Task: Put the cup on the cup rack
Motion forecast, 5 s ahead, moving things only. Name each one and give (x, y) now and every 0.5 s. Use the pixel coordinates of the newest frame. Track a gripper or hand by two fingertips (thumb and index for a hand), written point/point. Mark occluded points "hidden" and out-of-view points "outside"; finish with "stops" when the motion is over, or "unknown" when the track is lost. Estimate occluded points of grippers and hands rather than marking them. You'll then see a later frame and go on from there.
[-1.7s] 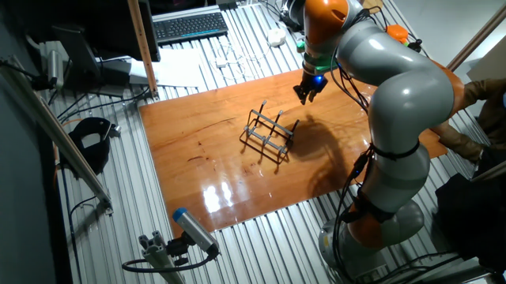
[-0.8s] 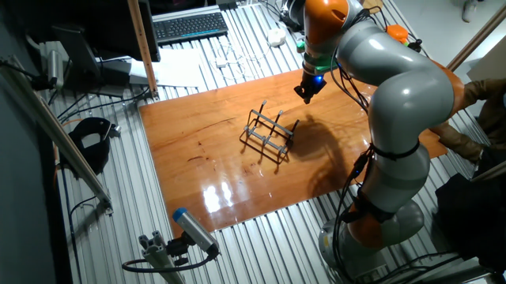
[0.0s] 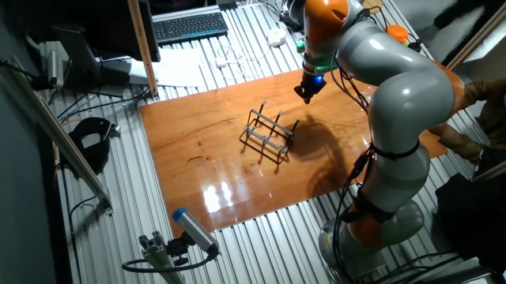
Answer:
human hand: outside outside (425, 122)/(420, 121) (426, 122)/(422, 121) (429, 121)/(424, 119) (437, 117)/(431, 114) (443, 114)/(437, 110) (443, 114)/(438, 111) (443, 114)/(437, 112) (449, 118)/(443, 120) (455, 122)/(448, 128)

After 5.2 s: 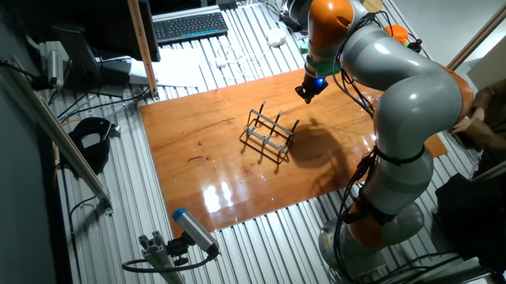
clear plastic cup: hidden hidden hidden hidden hidden (353, 100) (343, 103) (336, 118) (349, 139) (352, 142) (350, 148)
human hand: (458, 123)/(451, 131) outside outside outside outside (365, 95)/(364, 91) (353, 101)/(354, 95) (350, 113)/(348, 108) (365, 141)/(364, 133) (364, 144)/(364, 136) (362, 147)/(361, 139)
gripper: (307, 101)/(307, 101) (307, 101)/(307, 101) (307, 101)/(307, 101) (312, 101)/(312, 101) (324, 98)/(324, 98) (336, 94)/(336, 94) (348, 91)/(348, 91) (350, 91)/(350, 91) (358, 92)/(358, 92) (344, 87)/(344, 87) (337, 96)/(337, 96)

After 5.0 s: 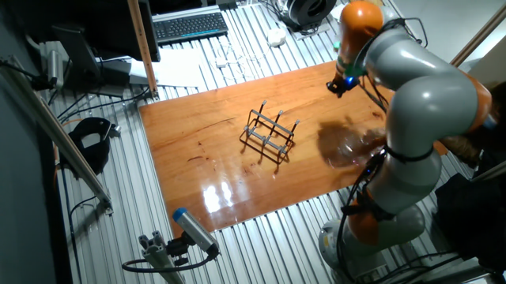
clear plastic cup: (350, 148) (352, 152) (348, 147) (343, 132) (340, 118) (337, 105) (340, 101) (342, 98) (344, 95) stops
human hand: (362, 147)/(361, 139) (364, 148)/(362, 141) (357, 145)/(356, 138) (354, 131)/(353, 124) (352, 114)/(350, 108) (351, 100)/(349, 94) (352, 96)/(350, 90) (354, 92)/(352, 87) stops

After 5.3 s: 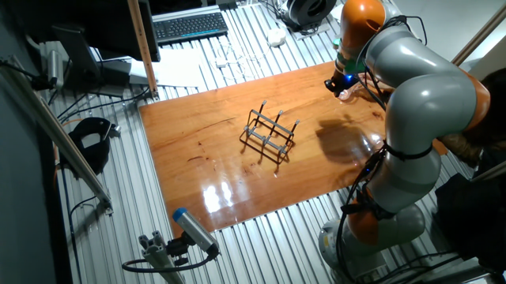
clear plastic cup: (346, 92) (346, 92) (346, 92) (346, 92) (345, 91) (344, 91) (342, 93) (345, 121) (353, 140) (360, 155) (356, 140)
human hand: (353, 89)/(353, 83) (354, 90)/(353, 83) (354, 90)/(353, 84) (354, 91)/(353, 84) (353, 92)/(354, 84) (352, 94)/(355, 84) (350, 96)/(353, 87) (352, 123)/(354, 113) (360, 137)/(359, 129) (367, 148)/(362, 141) (363, 137)/(360, 129)
gripper: (335, 95)/(335, 95) (335, 95)/(335, 95) (335, 94)/(335, 94) (333, 94)/(333, 94) (333, 92)/(333, 92) (335, 89)/(335, 89) (335, 88)/(335, 88) (335, 88)/(335, 88) (336, 85)/(336, 85) (344, 79)/(344, 79) (342, 76)/(342, 76)

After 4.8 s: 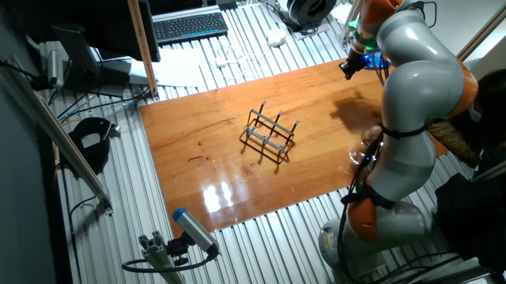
clear plastic cup: (360, 155) (349, 118) (347, 112) (348, 111) (347, 103) (343, 104) stops
human hand: (368, 147)/(362, 140) (357, 122)/(357, 111) (355, 117)/(357, 107) (355, 114)/(357, 106) (356, 102)/(356, 93) (349, 101)/(346, 93) stops
gripper: (345, 77)/(345, 77) (338, 73)/(338, 73) (330, 73)/(330, 73) (321, 81)/(321, 81) (321, 86)/(321, 86) (330, 82)/(330, 82) (336, 79)/(336, 79) (335, 79)/(335, 79) (334, 80)/(336, 79) (331, 82)/(337, 81) (330, 83)/(336, 82)

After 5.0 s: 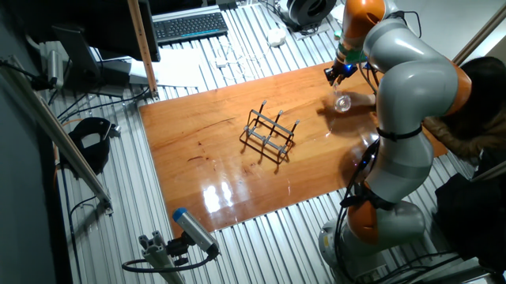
clear plastic cup: (340, 102) (340, 99) (339, 99) (339, 99) (338, 100) (334, 103) (331, 106) (328, 105) (326, 104) (322, 105) (321, 106)
human hand: (348, 102)/(344, 94) (346, 103)/(344, 94) (347, 105)/(347, 95) (381, 111)/(382, 103) (445, 131)/(440, 131) (474, 148)/(469, 151) (474, 147)/(469, 150) stops
gripper: (330, 83)/(336, 82) (330, 84)/(336, 83) (331, 84)/(335, 83) (331, 84)/(335, 83) (330, 84)/(334, 83) (326, 88)/(330, 87) (323, 91)/(327, 91) (321, 91)/(325, 90) (319, 88)/(323, 87) (315, 89)/(319, 88) (315, 91)/(319, 90)

